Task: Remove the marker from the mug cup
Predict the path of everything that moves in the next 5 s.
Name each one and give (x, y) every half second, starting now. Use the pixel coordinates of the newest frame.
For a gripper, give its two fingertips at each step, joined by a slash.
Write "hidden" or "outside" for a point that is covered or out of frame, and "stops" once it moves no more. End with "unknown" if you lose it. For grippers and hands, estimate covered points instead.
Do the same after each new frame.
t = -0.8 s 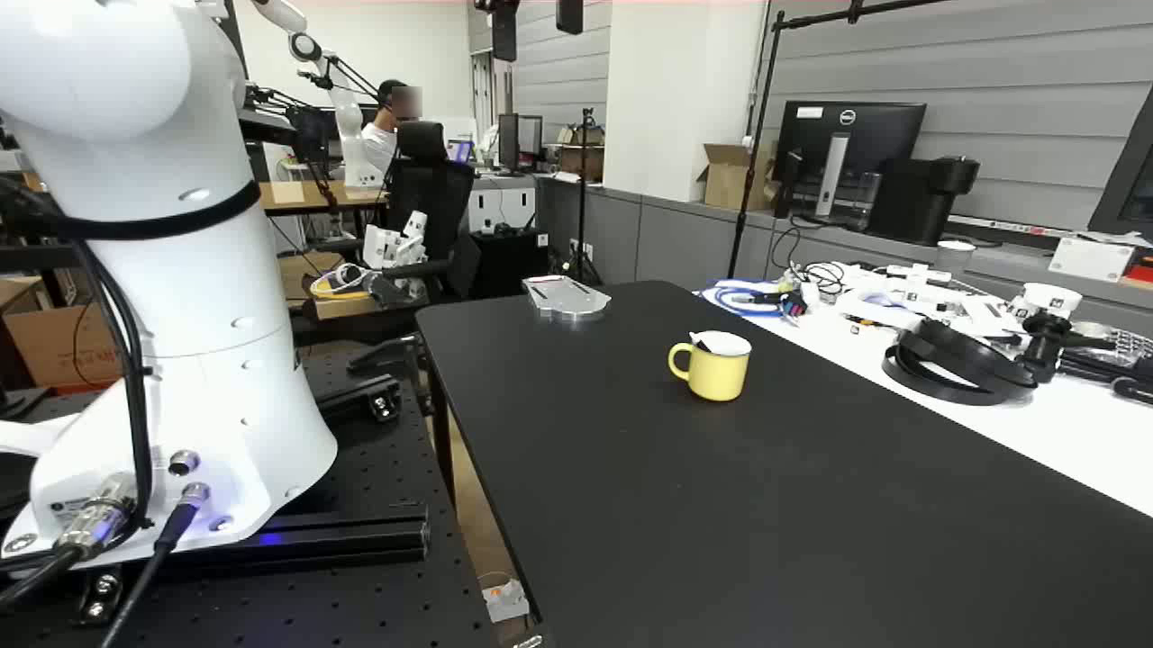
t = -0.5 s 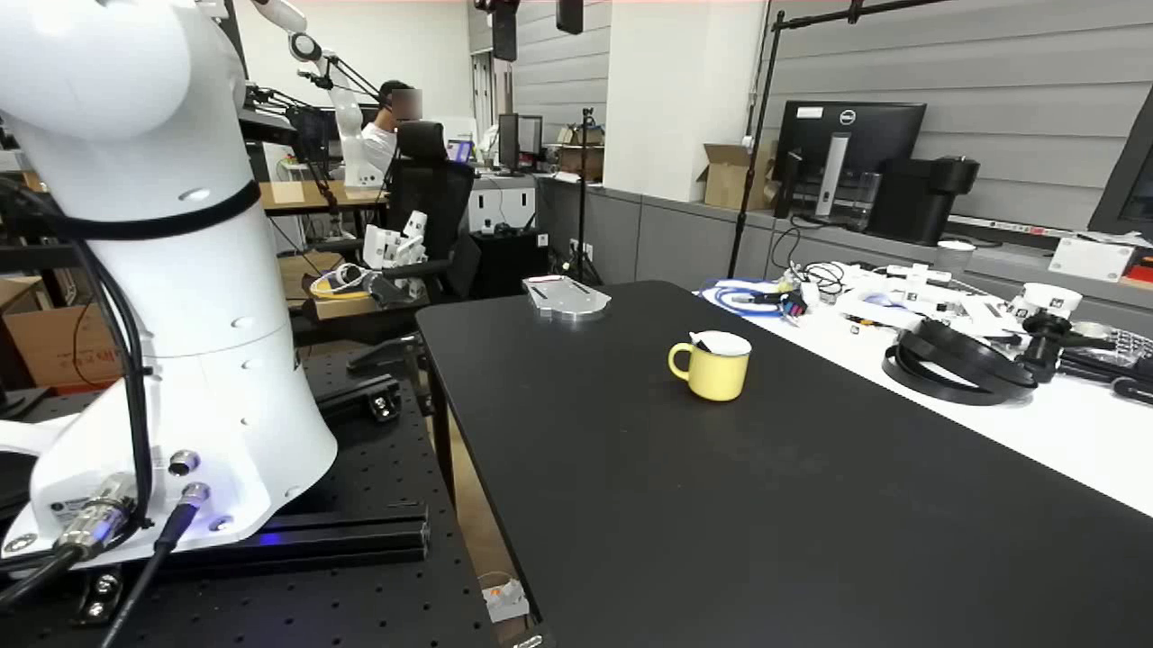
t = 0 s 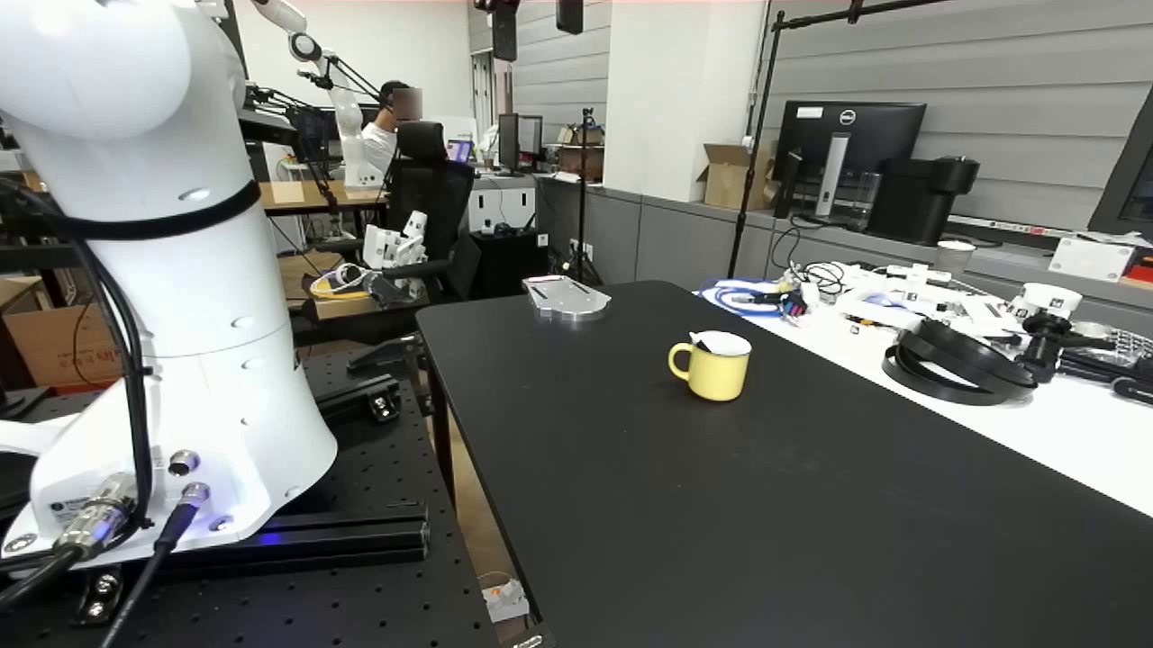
gripper: (573, 30)/(512, 57) (573, 33)/(513, 59) (630, 82)/(562, 99) (718, 135)/(646, 148) (746, 162)/(684, 178) (723, 172)/(671, 192) (724, 180)/(673, 199) (724, 186)/(672, 205) (726, 251)/(675, 264) (724, 270)/(675, 279) (720, 300)/(673, 304)

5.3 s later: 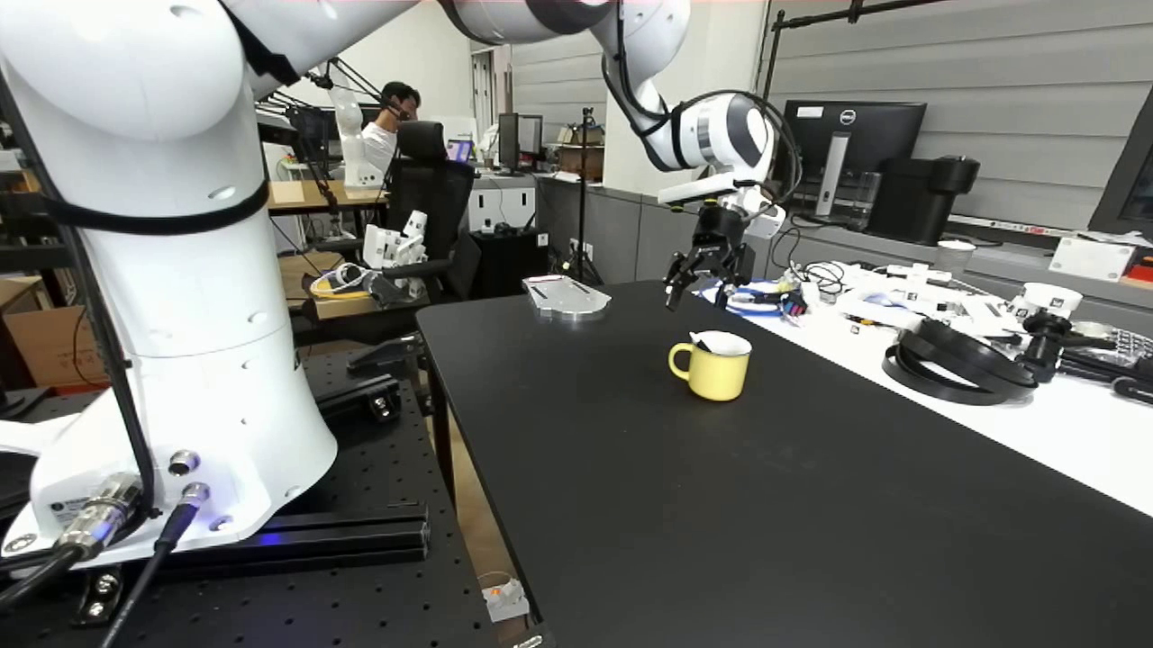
white marker with dark cap: (715, 360) (715, 360) (715, 360) (714, 360) (717, 351) (732, 323) (754, 288) (761, 288) (733, 299) (697, 312) (661, 326)
gripper: (717, 310)/(673, 310) (718, 325)/(676, 322) (715, 338)/(676, 333) (702, 345)/(684, 342) (698, 340)/(693, 339) (708, 298)/(703, 297) (740, 263)/(734, 263) (751, 273)/(745, 273) (704, 270)/(699, 271) (658, 298)/(654, 297) (644, 326)/(640, 325)

